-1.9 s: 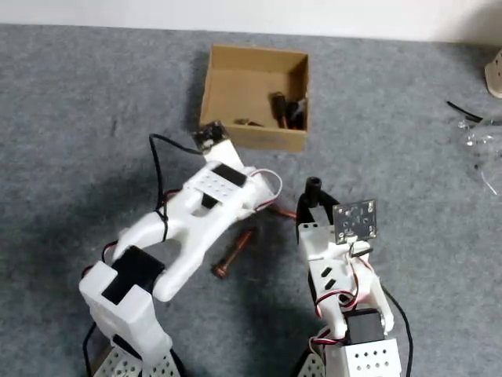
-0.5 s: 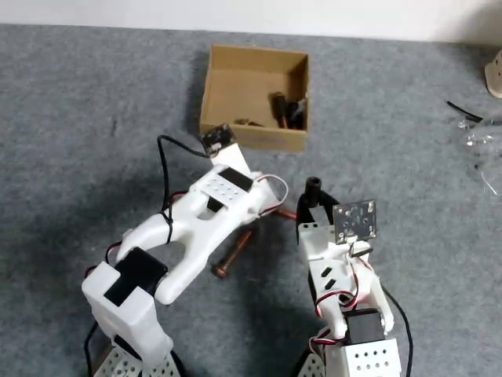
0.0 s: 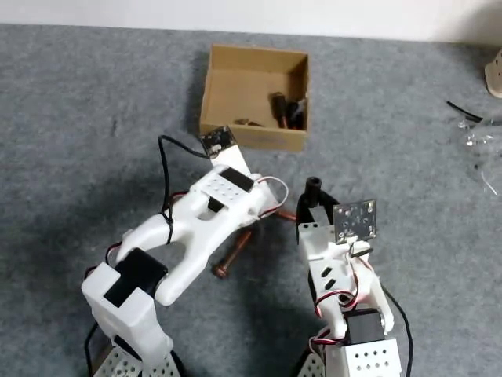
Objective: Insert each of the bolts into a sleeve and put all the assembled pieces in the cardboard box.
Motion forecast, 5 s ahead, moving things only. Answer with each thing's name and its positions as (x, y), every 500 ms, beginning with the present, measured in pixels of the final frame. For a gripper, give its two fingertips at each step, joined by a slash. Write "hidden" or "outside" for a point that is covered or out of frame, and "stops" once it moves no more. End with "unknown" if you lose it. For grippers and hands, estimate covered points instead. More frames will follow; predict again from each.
copper bolt: (271, 209) (264, 225) (255, 224) (242, 209) (230, 196) (222, 183) (213, 170) (239, 177) (249, 184) (245, 182) (243, 181)
copper bolt: (233, 254) (233, 254) (233, 254) (228, 253) (223, 251) (223, 251) (223, 251) (223, 251) hidden hidden (223, 251)
black sleeve: (312, 192) (312, 192) (312, 192) (312, 192) (308, 193) (297, 195) (285, 198) (267, 205) (266, 207) stops
left gripper: (249, 218)/(264, 203) (252, 216)/(260, 211) (246, 211)/(254, 207) (233, 195)/(241, 192) (220, 181)/(229, 179) (210, 169)/(220, 167) (200, 156)/(211, 156) (224, 167)/(238, 169) (234, 172)/(248, 174) (231, 171)/(245, 173) (229, 170)/(243, 173)
right gripper: (304, 195)/(321, 192) (304, 195)/(321, 192) (304, 195)/(321, 192) (304, 195)/(321, 192) (300, 196)/(316, 193) (289, 200)/(304, 195) (278, 203)/(293, 196) (261, 210)/(275, 201) (259, 212)/(273, 202) stops

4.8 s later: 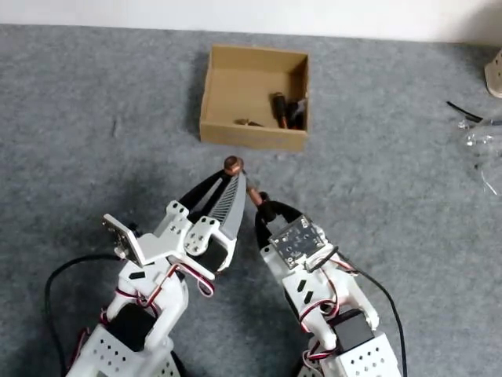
copper bolt: (243, 181) (243, 182) (243, 183) (243, 183) (236, 176) (236, 177) (242, 185) (252, 193) (264, 200) (275, 209) (278, 204)
black sleeve: (265, 207) (262, 211) (258, 215) (258, 214) (261, 208) (256, 212) (255, 212) (259, 210) (267, 209) (273, 206) (276, 201)
left gripper: (229, 170)/(243, 173) (229, 170)/(243, 174) (230, 171)/(243, 174) (230, 171)/(243, 174) (220, 167)/(235, 169) (220, 167)/(234, 170) (226, 174)/(240, 177) (234, 182)/(249, 185) (237, 184)/(265, 192) (229, 186)/(263, 198) (209, 187)/(222, 191)
right gripper: (258, 212)/(272, 203) (255, 216)/(269, 206) (252, 221)/(265, 209) (252, 219)/(265, 208) (254, 214)/(267, 203) (249, 218)/(263, 207) (247, 218)/(262, 207) (251, 216)/(265, 204) (259, 213)/(274, 202) (266, 209)/(281, 199) (269, 204)/(284, 195)

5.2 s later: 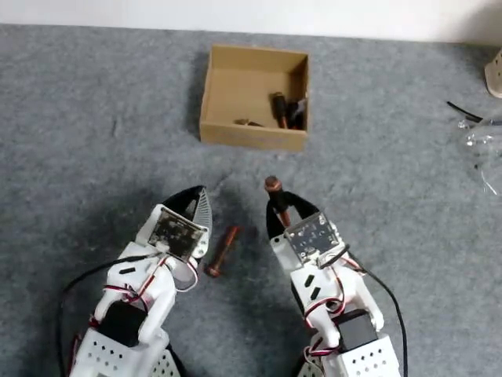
copper bolt: (279, 203) (279, 194) (280, 202) (281, 156) (281, 105) (284, 93) (281, 94) (274, 98) (274, 103) (275, 104) hidden
black sleeve: (278, 200) (278, 192) (278, 200) (279, 154) (280, 101) (282, 88) (282, 90) (278, 95) (279, 100) (279, 101) hidden
copper bolt with black sleeve: (280, 111) (280, 111) (280, 111) hidden hidden (280, 111) (274, 114) (263, 121) (258, 123) (256, 123) hidden
left gripper: (202, 187)/(206, 188) (173, 172)/(177, 174) (173, 169)/(177, 170) (173, 169)/(177, 170) (173, 169)/(177, 170) (173, 169)/(177, 170) (173, 169)/(177, 170) (173, 169)/(177, 170) (172, 169)/(176, 170) (162, 167)/(166, 169) (118, 185)/(122, 187)
right gripper: (270, 202)/(285, 193) (269, 195)/(286, 186) (271, 203)/(286, 195) (271, 159)/(287, 151) (272, 107)/(288, 100) (275, 93)/(291, 88) (278, 92)/(297, 87) (280, 90)/(305, 85) (281, 73)/(307, 68) (259, 62)/(288, 53) (210, 108)/(237, 93)

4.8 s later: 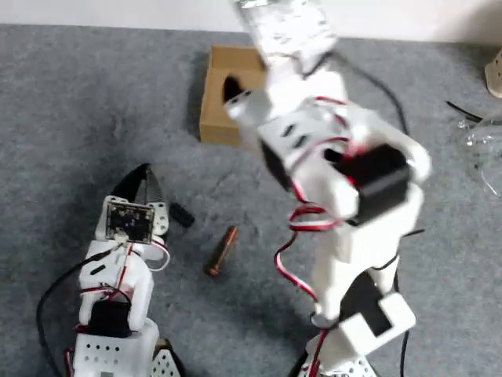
black sleeve: (181, 214) (181, 214) hidden hidden hidden hidden hidden hidden hidden (298, 212) (313, 225)
left gripper: (147, 163)/(151, 167) (74, 218)/(79, 217) (61, 231)/(66, 229) (61, 231)/(66, 229) (61, 231)/(66, 229) (61, 231)/(66, 229) (61, 231)/(66, 229) (65, 229)/(70, 228) (70, 227)/(74, 226) (74, 225)/(79, 224) (96, 218)/(100, 218)
right gripper: (230, 77)/(260, 63) (181, 154)/(201, 139) (162, 212)/(180, 194) (156, 210)/(174, 192) (161, 215)/(179, 197) (166, 220)/(185, 202) (172, 217)/(185, 205) (207, 216)/(219, 206) (248, 215)/(262, 208) (290, 215)/(306, 209) (305, 228)/(322, 223)

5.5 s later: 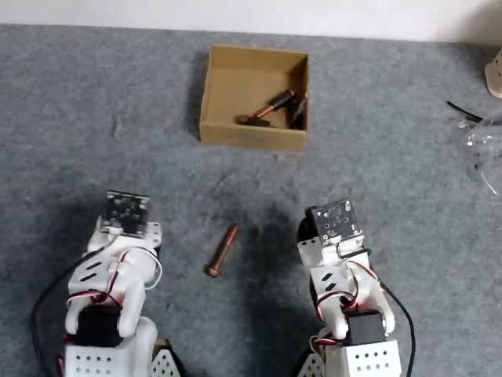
black sleeve: (314, 219) (315, 215) (322, 212) stops
left gripper: (135, 217)/(140, 218) (179, 210)/(184, 213) (206, 229)/(215, 236) (207, 240)/(220, 249) (211, 241)/(227, 251) (210, 240)/(227, 252) (217, 247)/(237, 260) (218, 251)/(239, 263) (211, 253)/(231, 268) (209, 253)/(229, 269) (207, 250)/(217, 258)
right gripper: (304, 220)/(322, 216) (307, 215)/(323, 211) (312, 212)/(329, 209) stops

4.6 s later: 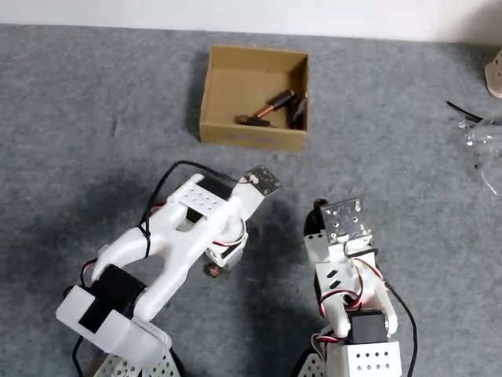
copper bolt: (223, 251) (216, 245) (191, 233) (166, 221) (147, 208) (137, 192) stops
left gripper: (209, 253)/(229, 269) (206, 249)/(214, 255) (178, 234)/(183, 241) (150, 219)/(153, 227) (133, 204)/(134, 213) (131, 189)/(132, 199) (130, 186)/(134, 206) (120, 158)/(135, 168) (127, 163)/(139, 168) (128, 169)/(140, 169) (140, 193)/(158, 178)

